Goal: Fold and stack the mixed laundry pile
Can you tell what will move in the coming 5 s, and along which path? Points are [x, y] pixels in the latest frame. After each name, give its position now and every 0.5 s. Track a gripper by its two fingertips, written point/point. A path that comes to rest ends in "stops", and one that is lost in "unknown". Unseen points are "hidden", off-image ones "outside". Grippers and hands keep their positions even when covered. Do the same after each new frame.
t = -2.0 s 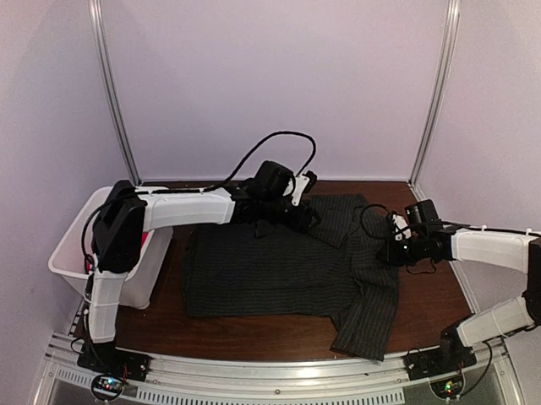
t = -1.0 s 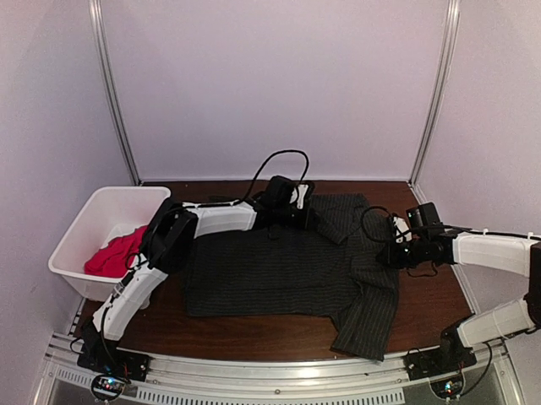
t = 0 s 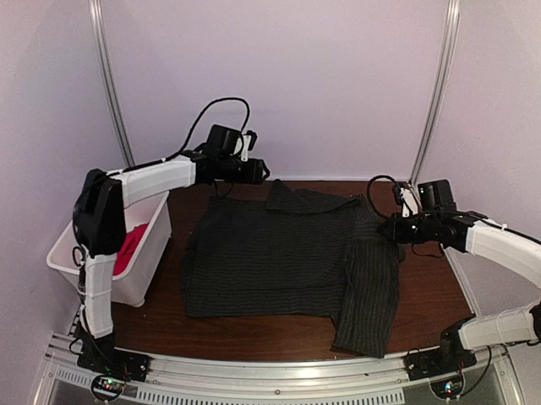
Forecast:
dark pinstriped shirt: [295, 264] [296, 261] [297, 259] [298, 258] [303, 250] [310, 237] [310, 227] [303, 222] [301, 219] stops
robot's left gripper: [255, 175]/[270, 176] [202, 279]/[217, 282] [180, 310]/[193, 308] [179, 318]/[192, 315] [191, 312]/[191, 312] [188, 276]/[188, 276] [175, 259]/[175, 259] [182, 248]/[182, 248] [186, 239]/[186, 239] [188, 240]/[189, 240] [191, 239]/[191, 239]
robot's right gripper: [378, 229]/[378, 229] [385, 197]/[385, 197] [392, 187]/[392, 187] [394, 184]/[394, 184] [396, 178]/[396, 178] [400, 139]/[400, 139] [400, 110]/[400, 110] [387, 97]/[387, 97] [379, 95]/[379, 95] [378, 84]/[378, 84] [369, 88]/[369, 88]

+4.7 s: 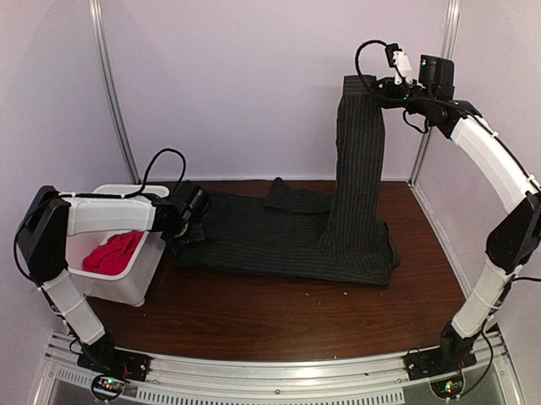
dark pinstriped shirt: [298, 217] [297, 218] [295, 218] [295, 219] [295, 220] [293, 224] [290, 233] [290, 234] [299, 243] stops
robot's left gripper: [190, 236]/[190, 236] [190, 240]/[190, 240] [190, 241]/[190, 240] [197, 240]/[197, 240] [189, 239]/[200, 239] [188, 212]/[214, 212] [195, 243]/[217, 246] [200, 260]/[217, 264] [222, 283]/[238, 290] [213, 281]/[234, 291] [217, 262]/[238, 269]
robot's right gripper: [374, 85]/[374, 85] [366, 84]/[366, 84] [361, 86]/[361, 86] [361, 97]/[361, 97] [364, 90]/[364, 90] [348, 132]/[373, 134] [352, 207]/[364, 209] [349, 261]/[354, 263] [378, 279]/[383, 281] [371, 214]/[382, 218] [363, 239]/[372, 241]

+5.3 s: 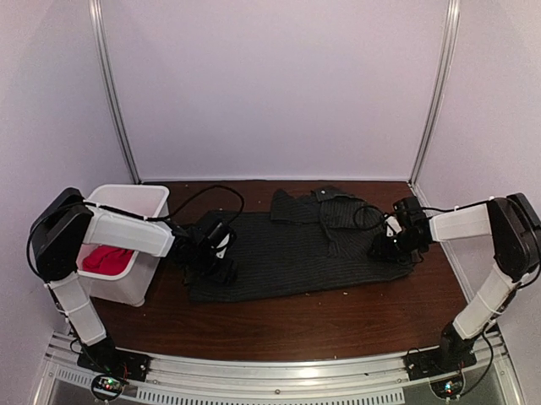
dark pinstriped shirt: [302, 246] [303, 256] [303, 256] [303, 256] [303, 256] [303, 254] [305, 247] [302, 253] stops
robot's left gripper: [217, 272]/[236, 279] [213, 274]/[233, 283] [222, 249]/[247, 258] [221, 249]/[246, 257] [221, 249]/[246, 257] [218, 245]/[244, 252] [212, 222]/[240, 224] [204, 217]/[228, 208] [213, 218]/[233, 205] [225, 226]/[241, 212] [236, 232]/[244, 226]
robot's right gripper: [368, 254]/[378, 256] [377, 253]/[389, 256] [345, 192]/[360, 190] [331, 206]/[343, 198] [334, 211]/[340, 206] [340, 187]/[340, 187] [320, 154]/[320, 154] [278, 200]/[278, 200] [261, 223]/[261, 223] [253, 237]/[254, 237] [248, 238]/[249, 238]

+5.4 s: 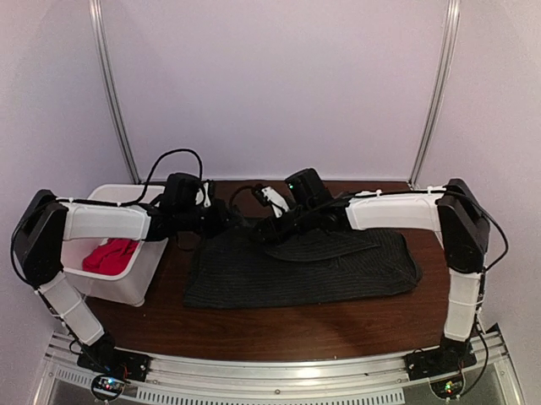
dark pinstriped shirt: [301, 257] [301, 257] [301, 257] [301, 257] [308, 257] [309, 268] [306, 277] [304, 276] [302, 276] [295, 282] [289, 293]
robot's left gripper: [239, 220]/[240, 220] [230, 224]/[230, 223] [215, 252]/[217, 251] [189, 257]/[208, 256] [213, 257]/[229, 263] [246, 298]/[256, 308] [236, 261]/[251, 269] [229, 256]/[244, 262] [231, 274]/[240, 279] [232, 248]/[240, 251] [229, 240]/[238, 243]
robot's right gripper: [250, 237]/[262, 230] [300, 209]/[314, 204] [311, 243]/[324, 240] [331, 268]/[343, 265] [352, 263]/[363, 262] [359, 248]/[371, 248] [337, 228]/[349, 228] [340, 249]/[353, 249] [340, 242]/[353, 241] [337, 269]/[350, 268] [323, 313]/[336, 311]

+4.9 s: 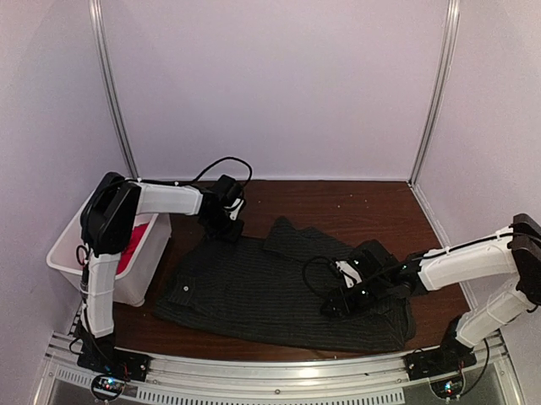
robot's left gripper: [230, 238]/[238, 241] [222, 240]/[236, 244] [212, 234]/[230, 236] [211, 239]/[228, 241] [205, 236]/[223, 239] [203, 236]/[220, 240] [196, 240]/[211, 244] [202, 229]/[211, 237] [211, 238]/[215, 248] [212, 240]/[213, 243] [212, 241]/[213, 242]
robot's right gripper: [322, 312]/[335, 309] [294, 260]/[309, 255] [260, 260]/[278, 253] [279, 252]/[280, 251] [322, 184]/[322, 184] [352, 179]/[352, 179] [347, 148]/[347, 148] [345, 152]/[345, 152] [345, 151]/[345, 151] [341, 141]/[341, 141] [341, 142]/[341, 142]

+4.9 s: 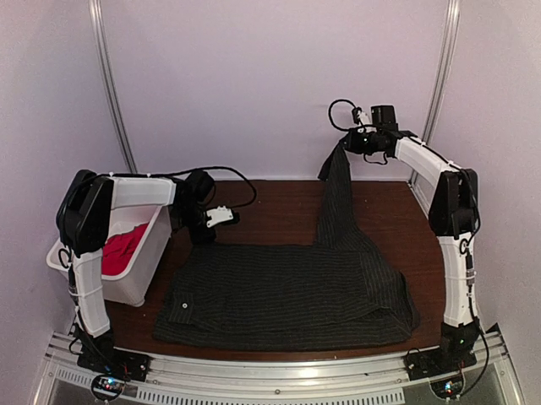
dark pinstriped shirt: [293, 287] [293, 287] [295, 293] [297, 299] [298, 302] [298, 302] [296, 303] [289, 307] stops
robot's left gripper: [212, 242]/[212, 242] [207, 234]/[207, 235] [202, 246]/[202, 246] [195, 266]/[195, 266] [195, 284]/[195, 284] [194, 296]/[194, 296] [194, 301]/[194, 301] [201, 264]/[204, 283] [229, 239]/[241, 258] [271, 252]/[282, 278] [293, 275]/[314, 304]
robot's right gripper: [341, 143]/[341, 143] [352, 134]/[352, 134] [363, 144]/[363, 144] [383, 186]/[383, 186] [383, 226]/[383, 226] [398, 198]/[398, 198] [397, 192]/[397, 192] [367, 246]/[367, 246] [331, 264]/[331, 264] [312, 242]/[312, 242] [316, 238]/[316, 238]

